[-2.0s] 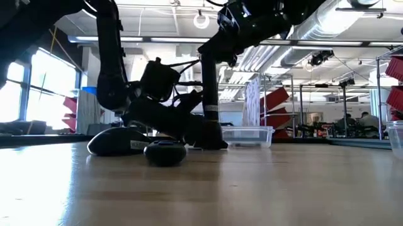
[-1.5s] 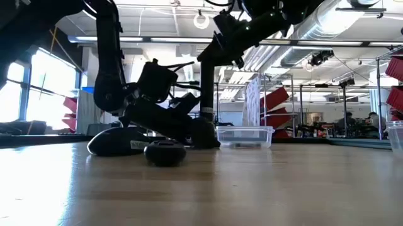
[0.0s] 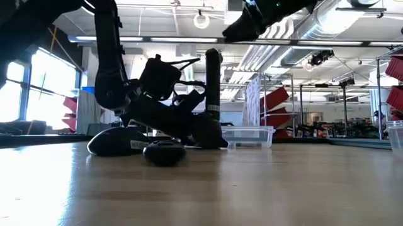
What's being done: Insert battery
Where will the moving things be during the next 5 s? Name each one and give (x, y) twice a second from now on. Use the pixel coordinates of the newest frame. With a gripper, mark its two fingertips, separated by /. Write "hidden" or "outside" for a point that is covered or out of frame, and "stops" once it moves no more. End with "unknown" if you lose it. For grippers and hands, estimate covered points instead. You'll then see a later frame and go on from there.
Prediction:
black flashlight body: (213, 99) (213, 98) (214, 98) (215, 98) (215, 98) (215, 98) (215, 97) (211, 98) (207, 99) (205, 100) (202, 100)
left gripper: (227, 144)/(221, 142) (229, 145)/(222, 142) (230, 145)/(224, 142) (231, 145)/(225, 143) (231, 146)/(224, 143) (230, 146)/(224, 143) (230, 147)/(224, 144) (226, 146)/(220, 143) (222, 145)/(216, 142) (217, 144)/(212, 141) (212, 143)/(207, 141)
right gripper: (222, 34)/(225, 41) (217, 38)/(218, 45) (212, 42)/(212, 48) (207, 46)/(205, 52) (208, 46)/(205, 50) (209, 45)/(205, 48) (210, 45)/(205, 46) (206, 48)/(201, 51) (202, 51)/(198, 56) (199, 58)/(198, 61) (195, 64)/(198, 65)

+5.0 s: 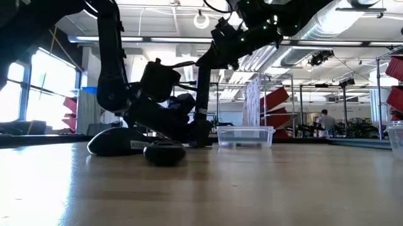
black flashlight body: (202, 100) (206, 101) (210, 88) (210, 84) (209, 90) (208, 99) (209, 99) (210, 99) (185, 97) (132, 96) (118, 97)
left gripper: (212, 143)/(207, 141) (214, 142)/(209, 139) (221, 129)/(216, 127) (223, 127)/(219, 125) (224, 131)/(218, 129) (224, 131)/(217, 129) (226, 117)/(219, 116) (227, 103)/(220, 102) (198, 97)/(191, 97) (147, 100)/(142, 99) (131, 98)/(126, 98)
right gripper: (195, 64)/(198, 65) (199, 69)/(203, 70) (197, 70)/(201, 71) (202, 65)/(206, 66) (206, 62)/(210, 64) (210, 62)/(214, 64) (223, 54)/(225, 60) (236, 46)/(237, 55) (229, 53)/(231, 61) (186, 89)/(190, 92) (165, 116)/(172, 121)

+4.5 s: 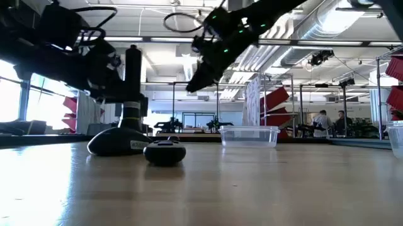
black flashlight body: (132, 96) (118, 97) (119, 96) (119, 95) (119, 95) (121, 93) (122, 92) (158, 94) (168, 96) stops
black flashlight tail cap: (173, 141) (173, 141) (175, 141) (176, 141) (182, 142) (209, 143) (235, 145) stops
left gripper: (147, 100)/(142, 99) (131, 98)/(126, 98) (131, 97)/(126, 97) (131, 96)/(126, 96) (131, 95)/(126, 95) (132, 93)/(128, 94) (133, 92)/(129, 93) (169, 96)/(164, 96) (180, 98)/(175, 97) stops
right gripper: (186, 89)/(190, 92) (165, 116)/(172, 121) (168, 124)/(173, 127) (170, 133)/(175, 133) (182, 134)/(186, 132) (231, 107)/(234, 106) (280, 80)/(282, 79) (250, 107)/(244, 103) (230, 126)/(226, 123) (229, 138)/(225, 135) (233, 149)/(228, 146)

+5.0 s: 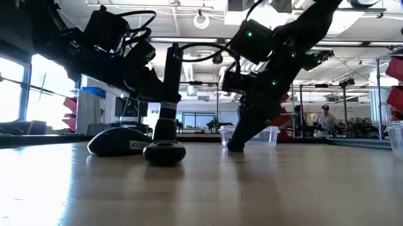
black flashlight body: (169, 96) (185, 96) (200, 96) (224, 95) (230, 95) stops
black flashlight tail cap: (236, 145) (228, 85) (221, 26) (227, 26) (231, 32) (230, 35) stops
left gripper: (181, 98)/(176, 97) (196, 97)/(191, 96) (212, 96)/(207, 95) (239, 94)/(232, 94) (244, 94)/(237, 94) (244, 94)/(237, 94) (244, 94)/(237, 94) (244, 92)/(237, 91) (243, 80)/(237, 80) (243, 68)/(237, 69) (243, 60)/(237, 62)
right gripper: (233, 149)/(228, 146) (225, 89)/(221, 86) (218, 28)/(215, 26) (224, 28)/(220, 25) (228, 34)/(224, 31) (227, 36)/(223, 33) stops

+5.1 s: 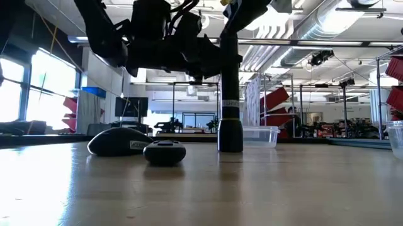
black flashlight body: (230, 95) (221, 94) (222, 94) (223, 95) (220, 96) (218, 97) (219, 97) (219, 96) (222, 90) (224, 96) (227, 96)
black flashlight tail cap: (229, 36) (223, 33) (222, 34) (223, 39) (222, 43) (220, 45) (219, 44) (221, 43) (222, 36) (225, 40) (226, 40)
left gripper: (242, 59)/(237, 62) (230, 54)/(237, 62) (229, 56)/(236, 63) (234, 62)/(233, 67) (232, 67)/(227, 70) (231, 70)/(225, 72) (231, 69)/(225, 71) (232, 68)/(226, 70) (234, 60)/(229, 63) (236, 65)/(231, 68) (239, 64)/(233, 67)
right gripper: (225, 37)/(221, 35) (216, 32)/(216, 31) (217, 33)/(217, 33) (222, 40)/(217, 38) (223, 44)/(216, 43) (223, 48)/(215, 46) (222, 47)/(214, 46) (225, 46)/(216, 44) (230, 45)/(222, 43) (229, 44)/(222, 41) (225, 41)/(220, 39)

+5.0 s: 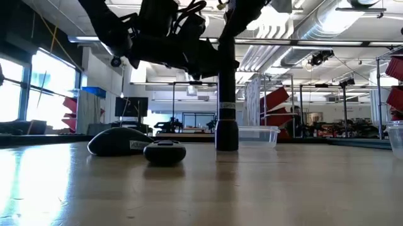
left gripper: (239, 64)/(233, 67) (240, 64)/(234, 67) (240, 64)/(234, 66) (241, 63)/(234, 66) (241, 63)/(235, 66) (239, 63)/(233, 66) (234, 60)/(229, 64) (228, 57)/(225, 62) (224, 60)/(222, 66) (222, 69)/(219, 74) (220, 74)/(218, 79)

